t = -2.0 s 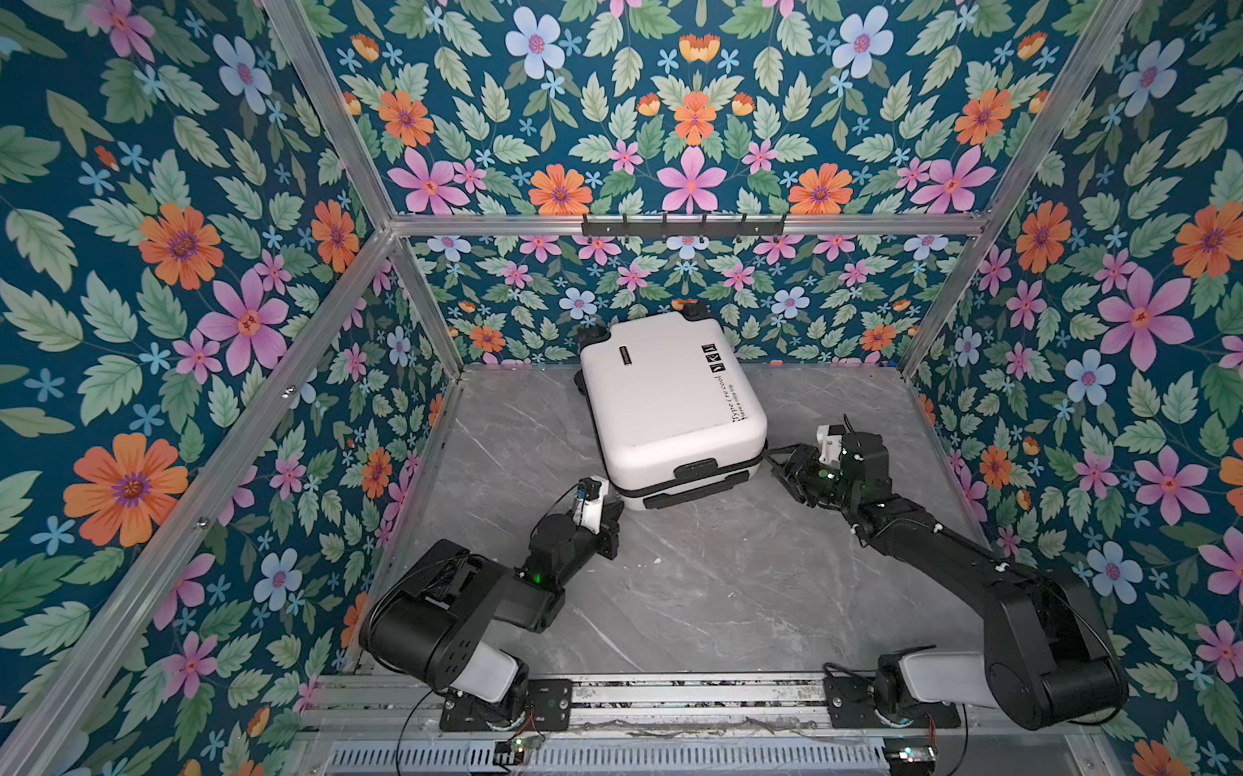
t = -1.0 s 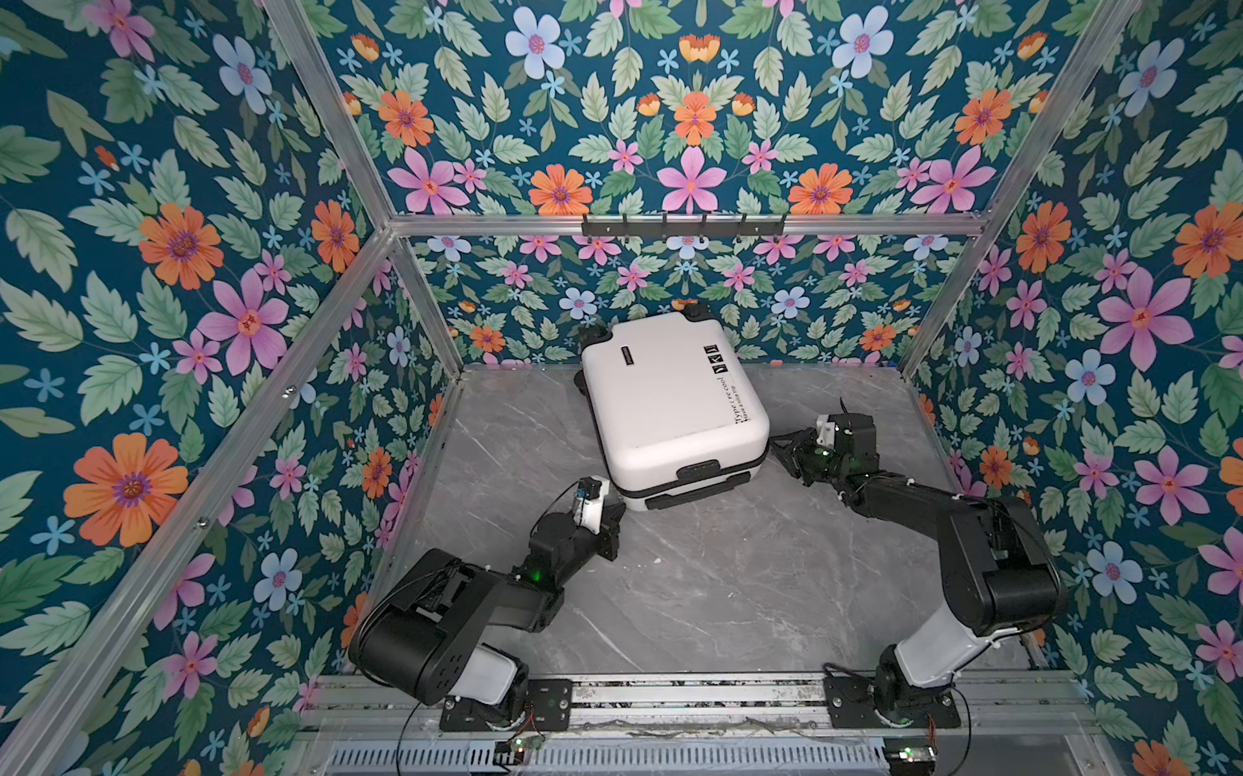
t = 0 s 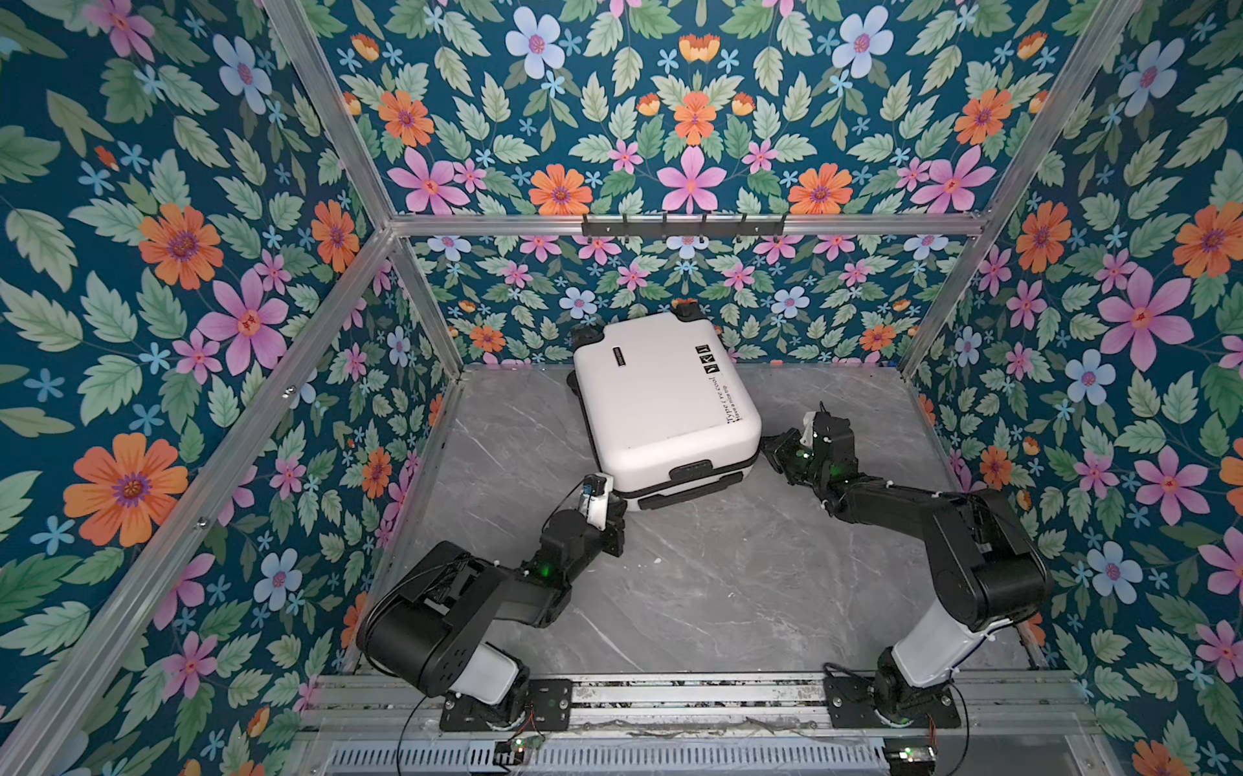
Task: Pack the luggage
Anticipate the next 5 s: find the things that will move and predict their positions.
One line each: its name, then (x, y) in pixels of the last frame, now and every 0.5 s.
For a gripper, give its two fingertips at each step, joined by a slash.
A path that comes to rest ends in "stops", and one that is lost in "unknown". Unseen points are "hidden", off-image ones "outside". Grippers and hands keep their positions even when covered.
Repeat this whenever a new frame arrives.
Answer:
robot's right gripper: (757, 440)/(757, 442) (756, 445)/(757, 445) (761, 453)/(771, 476) (717, 490)/(727, 506) (715, 484)/(722, 498) (721, 475)/(724, 486) (723, 471)/(725, 479) (704, 477)/(706, 480) (695, 476)/(697, 480) (700, 476)/(702, 480) (686, 481)/(688, 485)

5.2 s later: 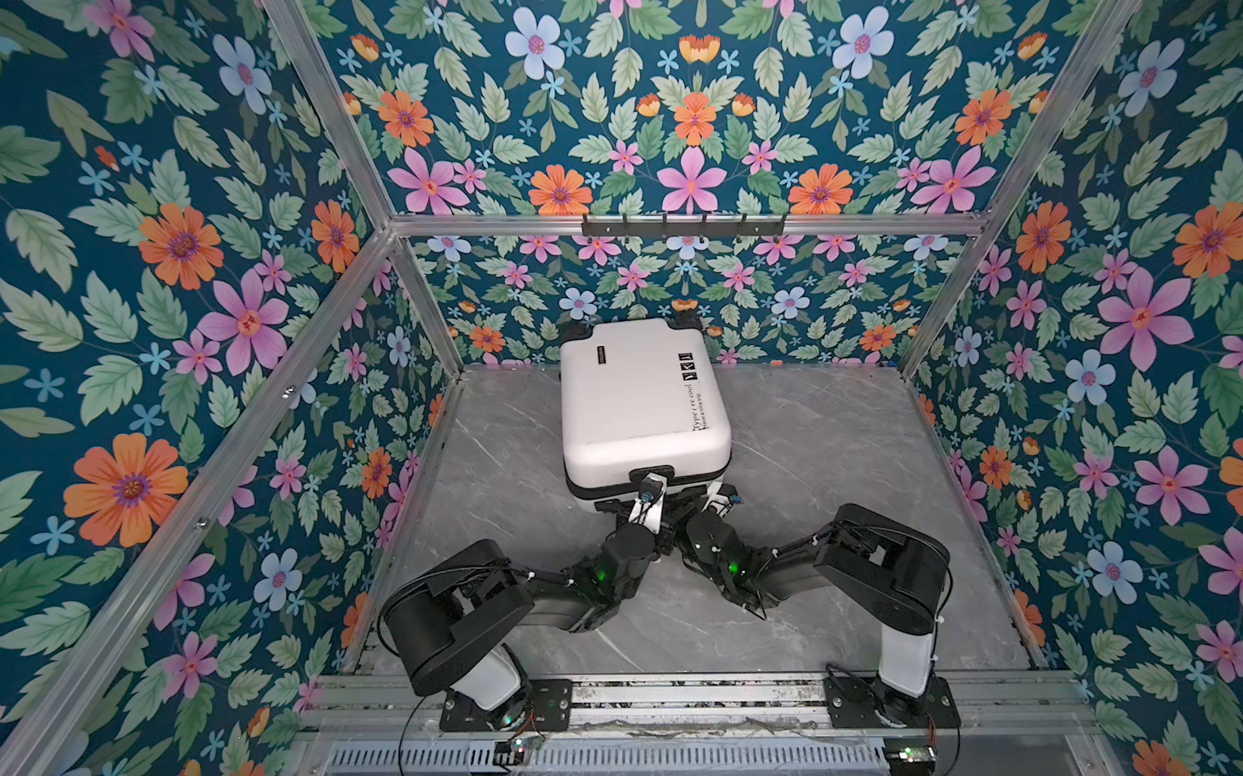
white hard-shell suitcase: (643, 411) (641, 417) (641, 417) (637, 419) (633, 420) (627, 421) (615, 421) (604, 421) stops
robot's left gripper: (667, 495)/(668, 495) (668, 498)/(669, 498) (662, 503)/(663, 503) (661, 509)/(662, 509) (664, 508)/(665, 508) (683, 506)/(684, 507) (704, 508)/(705, 508) (641, 488)/(688, 498) (583, 555)/(612, 532) (577, 532)/(588, 505) (592, 516)/(595, 495)
robot's right gripper: (659, 500)/(661, 504) (657, 506)/(665, 517) (691, 502)/(703, 516) (746, 465)/(762, 481) (728, 464)/(745, 479) (710, 470)/(726, 485) (676, 482)/(692, 496) (693, 471)/(711, 482) (664, 502)/(686, 503) (656, 509)/(675, 510) (668, 507)/(683, 508)

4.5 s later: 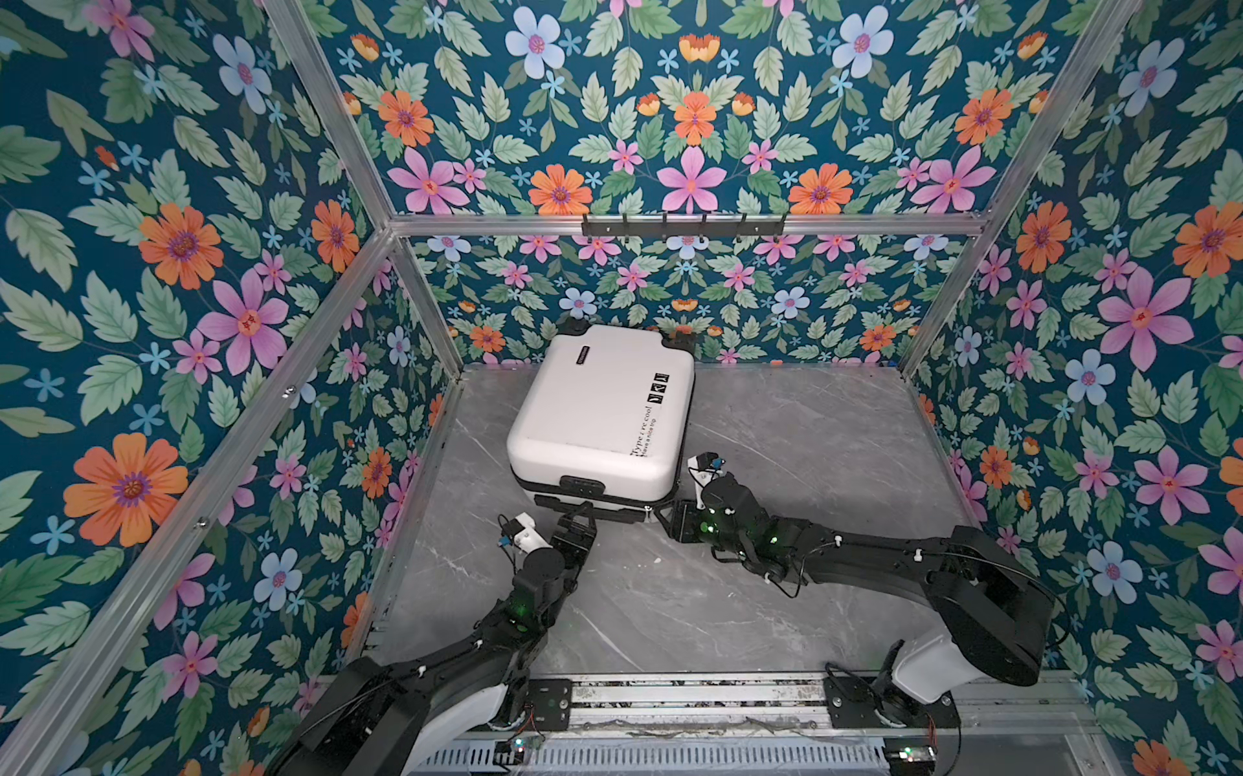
robot's left gripper: (577, 532)/(588, 505) (592, 516)/(595, 495) (594, 516)/(595, 505) (601, 509)/(601, 508) (602, 516)/(604, 501) (599, 524)/(603, 508) (600, 508)/(603, 495) (604, 502)/(606, 491) stops

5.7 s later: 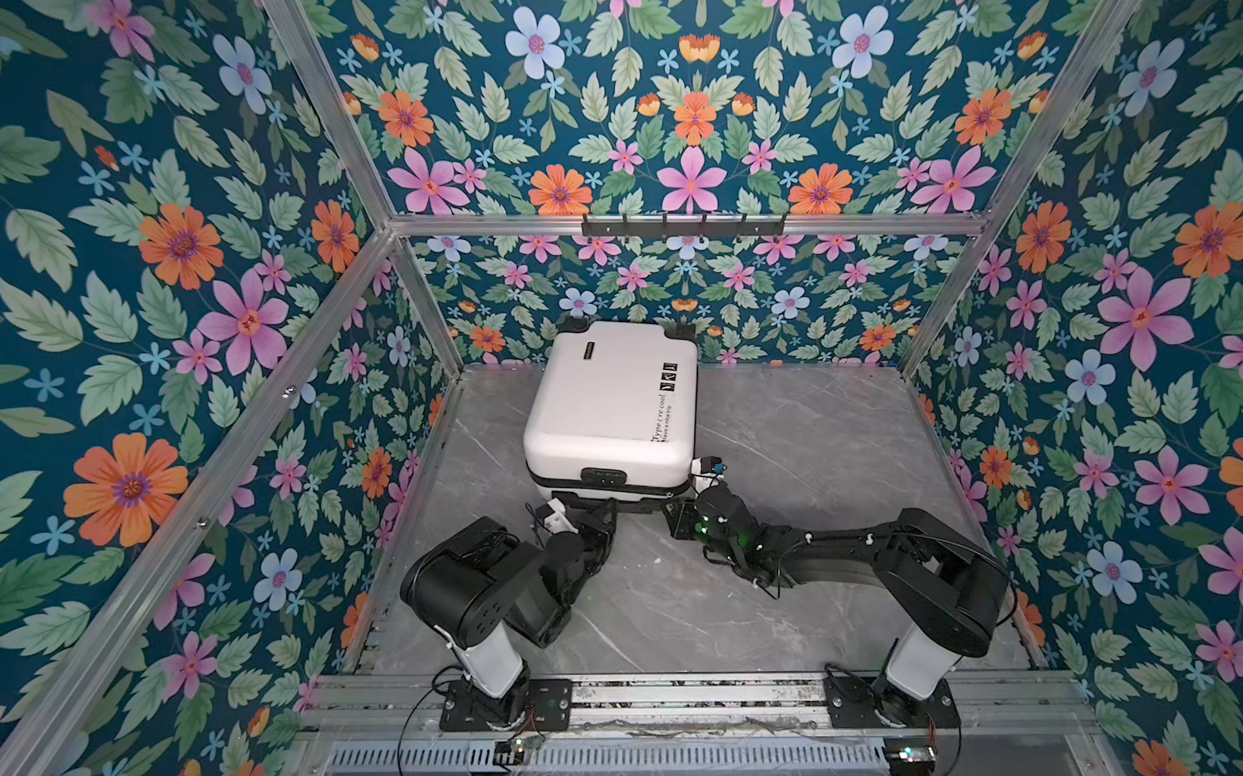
robot's left gripper: (613, 505)/(614, 500) (612, 507)/(613, 502) (605, 516)/(606, 511) (604, 518)/(605, 513) (610, 520)/(611, 515) (641, 533)/(648, 516) (611, 530)/(636, 501) (547, 419)/(611, 416) (439, 421)/(494, 400) (456, 503)/(503, 481) (474, 491)/(522, 477)
robot's right gripper: (665, 501)/(674, 502) (668, 501)/(669, 501) (689, 504)/(690, 504) (695, 492)/(696, 492) (713, 494)/(738, 499) (790, 472)/(817, 484) (793, 462)/(827, 475) (813, 444)/(854, 455) (835, 436)/(882, 443) (845, 482)/(892, 491) (830, 480)/(876, 485)

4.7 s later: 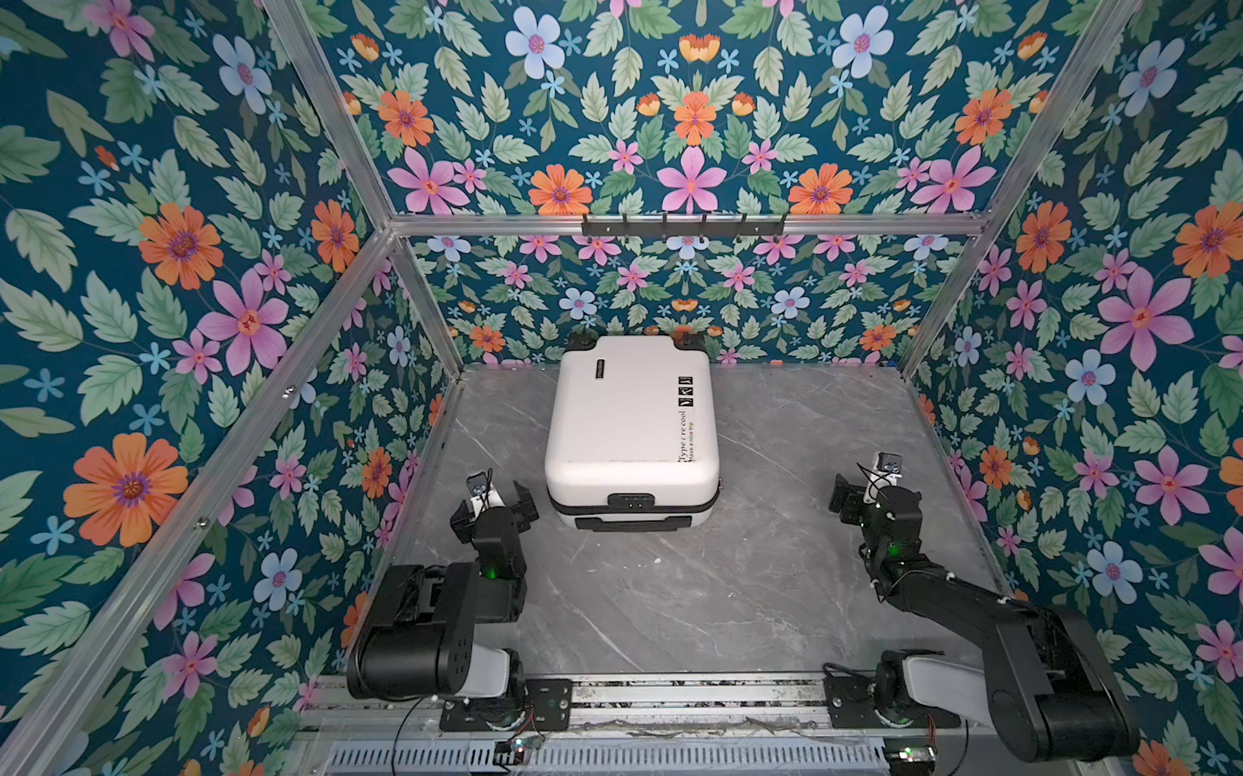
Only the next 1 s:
robot's left gripper: (464, 504)/(512, 485) (475, 470)/(524, 458) (478, 475)/(525, 463)

